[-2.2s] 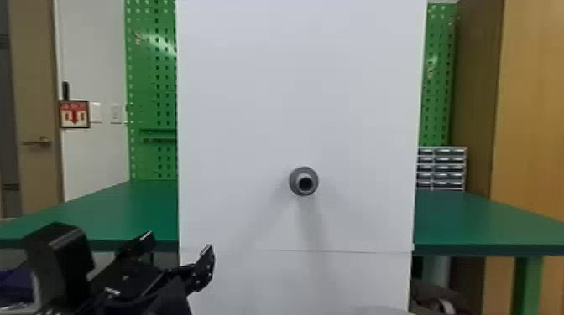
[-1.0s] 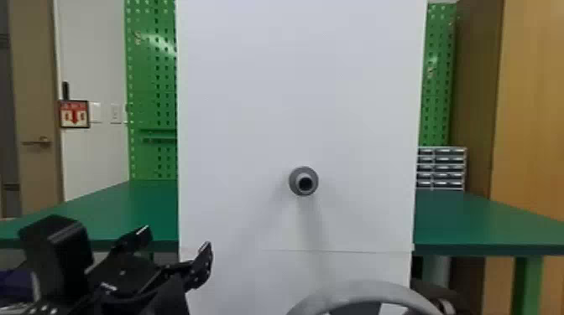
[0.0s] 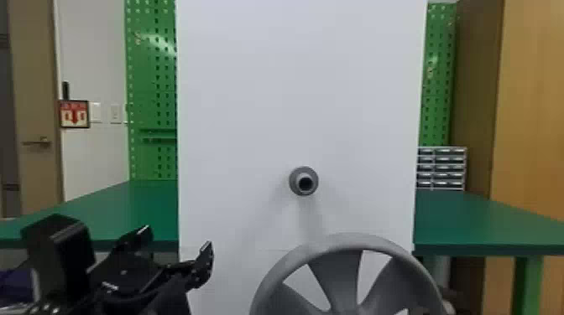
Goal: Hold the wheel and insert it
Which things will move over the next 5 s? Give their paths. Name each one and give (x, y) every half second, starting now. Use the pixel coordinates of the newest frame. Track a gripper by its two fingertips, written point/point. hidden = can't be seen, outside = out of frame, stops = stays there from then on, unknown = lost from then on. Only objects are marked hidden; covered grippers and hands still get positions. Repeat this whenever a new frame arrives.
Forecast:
gray five-spoke wheel: (346, 313) (340, 302) (330, 277) (327, 253) (324, 231) (324, 216) (324, 204) (318, 190) (310, 185) (304, 180) (301, 178)
left gripper: (148, 228)/(209, 243) (151, 227)/(212, 244) (153, 227)/(213, 244) (154, 227)/(215, 245) (157, 229)/(217, 247) (159, 231)/(219, 248) (160, 232)/(220, 249) stops
right gripper: outside (413, 292)/(430, 294) (406, 267)/(422, 270) (403, 244)/(418, 247) (400, 223)/(415, 225) (399, 208)/(414, 211) (399, 198)/(413, 201) (393, 186)/(408, 187) (385, 180)/(400, 182) (378, 175)/(392, 177) (374, 173)/(389, 176)

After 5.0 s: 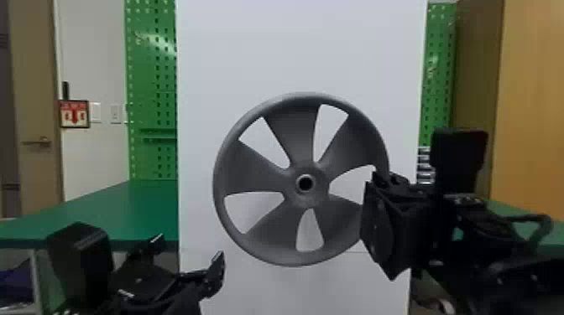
right gripper: (375, 173)/(389, 176) (374, 172)/(388, 174) (376, 172)/(390, 175) (378, 173)/(390, 175) (377, 174)/(389, 176) (374, 175)/(387, 177) (372, 176)/(384, 178) (369, 177)/(381, 178) (365, 176)/(377, 178) stops

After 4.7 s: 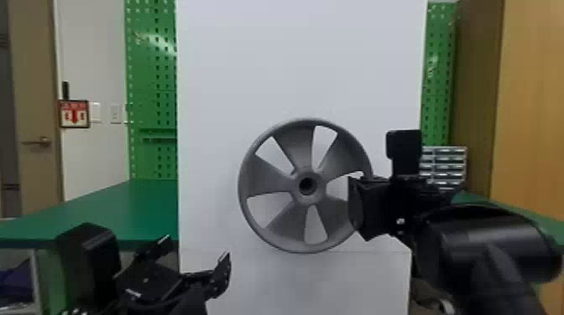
right gripper: (361, 178)/(373, 179) (360, 177)/(372, 179) (359, 174)/(370, 175) (360, 173)/(372, 174) (362, 172)/(374, 173) (361, 171)/(378, 172) (355, 171)/(394, 173) (352, 173)/(399, 175) (344, 174)/(392, 176) (335, 176)/(384, 178) (347, 187)/(403, 187)

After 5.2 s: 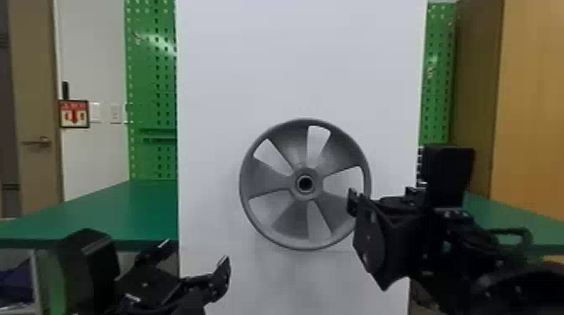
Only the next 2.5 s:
left gripper: (168, 241)/(227, 258) (163, 241)/(222, 257) (159, 241)/(218, 256) stops
right gripper: (352, 191)/(410, 190) (377, 245)/(438, 247) outside outside outside outside

